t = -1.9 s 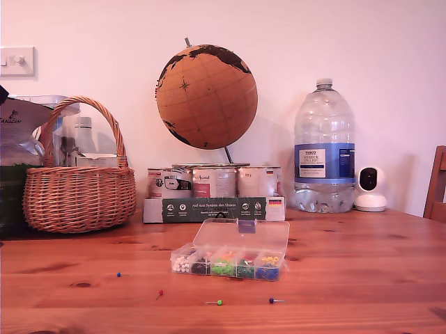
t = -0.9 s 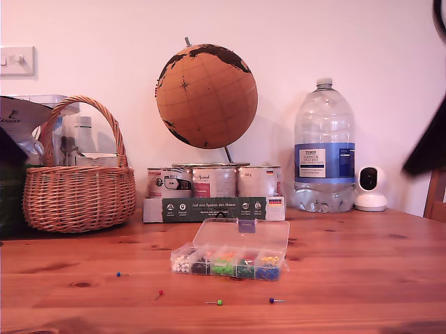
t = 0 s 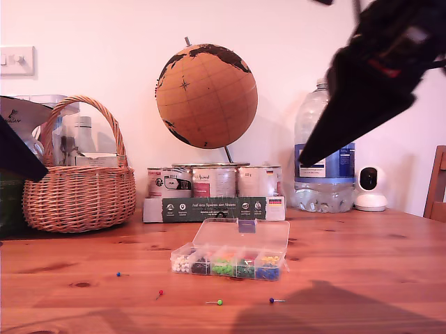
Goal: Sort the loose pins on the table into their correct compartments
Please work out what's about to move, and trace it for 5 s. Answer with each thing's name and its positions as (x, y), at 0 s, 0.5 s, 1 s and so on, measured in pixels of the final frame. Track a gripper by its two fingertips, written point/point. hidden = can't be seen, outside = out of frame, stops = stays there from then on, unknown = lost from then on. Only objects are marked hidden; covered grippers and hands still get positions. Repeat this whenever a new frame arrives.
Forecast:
robot's right gripper: (304, 165)/(304, 165) (293, 208)/(292, 207) (289, 247)/(286, 243) (280, 270)/(278, 265) (278, 284)/(275, 278) (271, 301)/(268, 294) (269, 305)/(266, 297) (275, 310)/(272, 303) (277, 307)/(276, 305) (276, 304)/(276, 304) (268, 283)/(268, 283)

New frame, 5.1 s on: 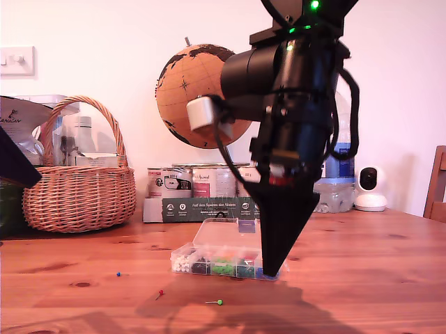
dark blue pin: hidden hidden (199, 209) (186, 220) (189, 228) (193, 229) (192, 234) (192, 237) hidden hidden hidden
robot's left gripper: (36, 187)/(36, 187) (37, 186)/(37, 185) (34, 188)/(34, 188) (32, 188)/(32, 188) (66, 154)/(66, 154) (102, 182)/(102, 182) (105, 188)/(105, 188) (105, 187)/(105, 187) (105, 187)/(105, 187) (104, 178)/(104, 178) (105, 173)/(105, 173)
robot's right gripper: (269, 277)/(269, 277) (227, 235)/(228, 235) (197, 211)/(198, 212) (185, 229)/(186, 229) (188, 227)/(188, 227) (192, 230)/(193, 230) (191, 234)/(192, 234) (189, 239)/(193, 239) (194, 242)/(194, 242) (189, 203)/(190, 203) (193, 166)/(193, 166)

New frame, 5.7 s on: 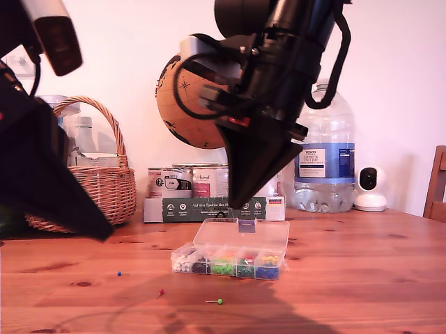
robot's left gripper: (109, 238)/(109, 238) (104, 246)/(104, 246) (102, 246)/(102, 246) (105, 244)/(105, 244) (107, 241)/(107, 241) (111, 237)/(112, 237) (120, 228)/(120, 228) (121, 226)/(121, 226) stops
robot's right gripper: (233, 209)/(233, 209) (232, 214)/(232, 213) (231, 243)/(232, 242) (226, 277)/(227, 273) (215, 280)/(217, 275) (214, 280)/(216, 274) (218, 298)/(220, 292) (216, 297)/(218, 290) (220, 308)/(221, 302) (221, 306)/(222, 302) (223, 304)/(223, 303)

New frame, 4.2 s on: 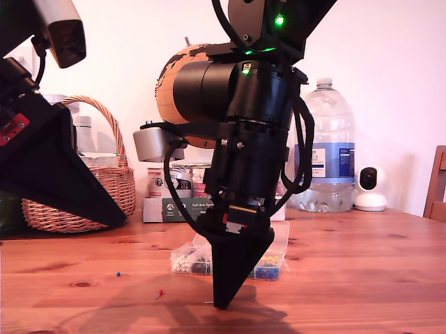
green pin: (217, 302) (215, 298) (214, 295) (213, 291) (208, 262) (214, 237) (216, 236) hidden hidden hidden hidden
robot's left gripper: (122, 225)/(122, 225) (122, 225)/(122, 225) (122, 225)/(122, 225) (122, 225)/(122, 225) (120, 227)/(120, 227) (120, 227)/(120, 227) (120, 226)/(120, 226) (120, 226)/(120, 226) (120, 226)/(120, 226) (119, 227)/(119, 227) (95, 246)/(95, 246)
robot's right gripper: (220, 308)/(221, 302) (223, 304)/(223, 304) (224, 304)/(224, 303) (217, 293)/(217, 292) (216, 257)/(216, 257) (216, 239)/(217, 239) (223, 238)/(223, 237) (222, 241)/(222, 241) (227, 248)/(228, 247) (230, 247)/(230, 247) (178, 231)/(178, 230)

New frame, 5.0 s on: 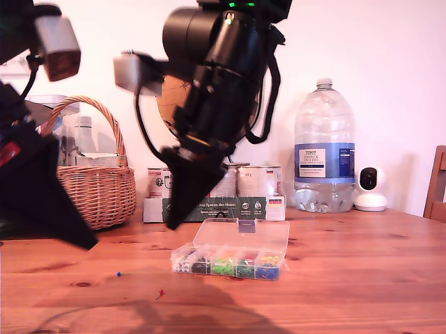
robot's left gripper: (95, 246)/(95, 246) (78, 259)/(78, 259) (74, 262)/(74, 262) stops
robot's right gripper: (178, 231)/(178, 230) (164, 219)/(164, 219) (177, 229)/(177, 229) (178, 234)/(178, 234) (162, 242)/(156, 237) (168, 272)/(160, 267) (166, 288)/(159, 282) (162, 288)/(156, 284) (164, 296)/(158, 292) stops

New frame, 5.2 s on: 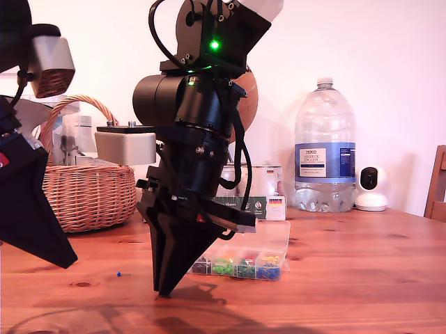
red pin: (160, 294) (157, 294) (158, 293) (158, 286) (155, 279) hidden hidden hidden hidden hidden hidden
robot's left gripper: (70, 265)/(70, 265) (70, 266)/(70, 266) (70, 266)/(70, 266) (79, 257)/(79, 257) (88, 248)/(89, 249) (94, 243)/(94, 243) (108, 228)/(108, 228) (138, 194)/(138, 194) (149, 178)/(150, 178) stops
robot's right gripper: (162, 295)/(159, 292) (160, 295)/(159, 294) (164, 293)/(164, 293) (164, 289)/(163, 289) (158, 278)/(158, 278) (166, 277)/(165, 277) (186, 250)/(186, 250) (213, 227)/(212, 226) (252, 226)/(252, 226) stops

